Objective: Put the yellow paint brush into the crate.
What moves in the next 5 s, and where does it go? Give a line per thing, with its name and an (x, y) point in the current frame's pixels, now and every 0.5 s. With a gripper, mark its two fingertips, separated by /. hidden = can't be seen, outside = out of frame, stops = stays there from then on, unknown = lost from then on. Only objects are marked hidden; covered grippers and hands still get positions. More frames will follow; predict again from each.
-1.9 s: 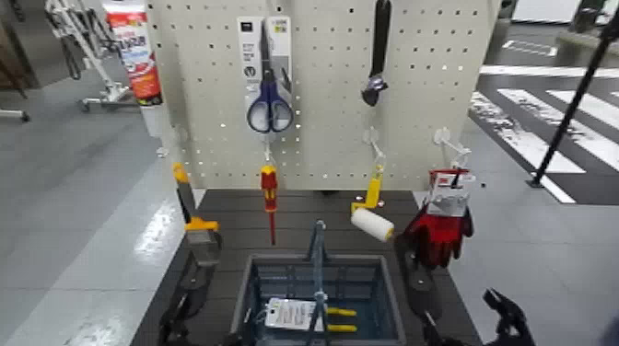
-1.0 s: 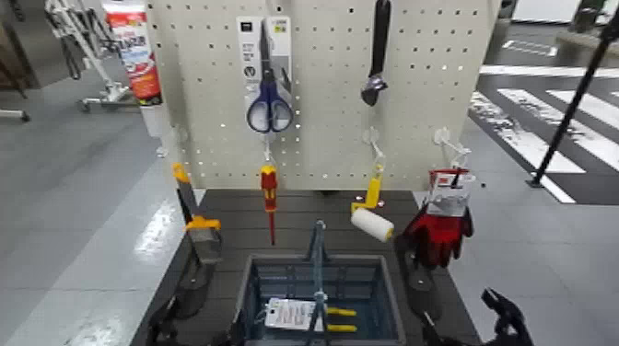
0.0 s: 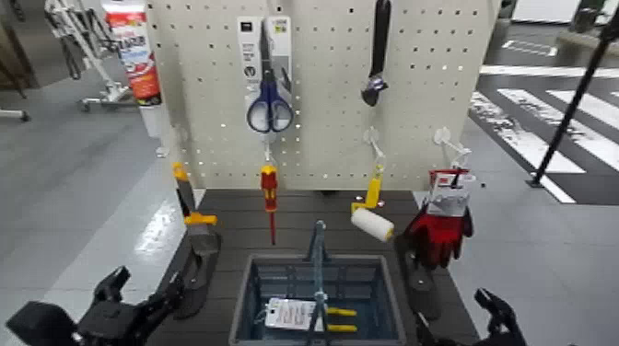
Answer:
yellow and gray paint brush: (195, 214) (182, 216) (183, 210) (194, 216) (196, 214) (198, 212) (187, 215) stops
left gripper: (124, 270)/(180, 274) (113, 251)/(159, 259) (121, 231)/(159, 243) (122, 216)/(156, 230) (144, 207)/(172, 224) (165, 198)/(189, 217) (182, 195)/(200, 209) (189, 198)/(201, 205) (191, 198)/(202, 203) stops
right gripper: (419, 314)/(479, 290) (415, 312)/(474, 288) (409, 309)/(467, 284) (401, 306)/(458, 281) (396, 304)/(451, 278) (391, 303)/(445, 274) (388, 301)/(442, 274) (388, 301)/(442, 274) (388, 301)/(442, 274) (390, 301)/(443, 274) (394, 303)/(449, 276)

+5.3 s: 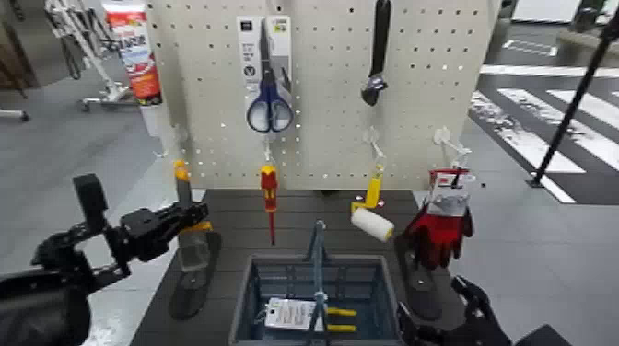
yellow and gray paint brush: (192, 218) (191, 204) (219, 202) (247, 200) (264, 216) (273, 244) (280, 305) (303, 332) stops
left gripper: (196, 204)/(207, 210) (199, 189)/(210, 195) (228, 187)/(239, 194) (256, 185)/(267, 192) (272, 201)/(283, 208) (279, 229)/(289, 235) (279, 243)/(291, 259) (266, 240)/(285, 267) (263, 239)/(282, 268) (248, 246)/(280, 273) (232, 253)/(279, 277)

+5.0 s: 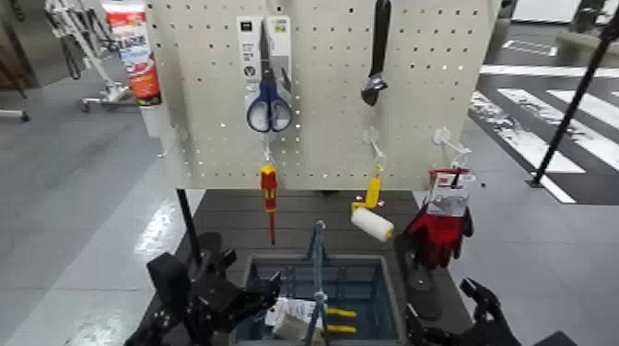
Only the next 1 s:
left gripper: (232, 253)/(279, 277) (220, 268)/(275, 284) (215, 287)/(274, 301)
right gripper: (408, 305)/(464, 280) (413, 306)/(470, 282) (417, 308)/(476, 285)

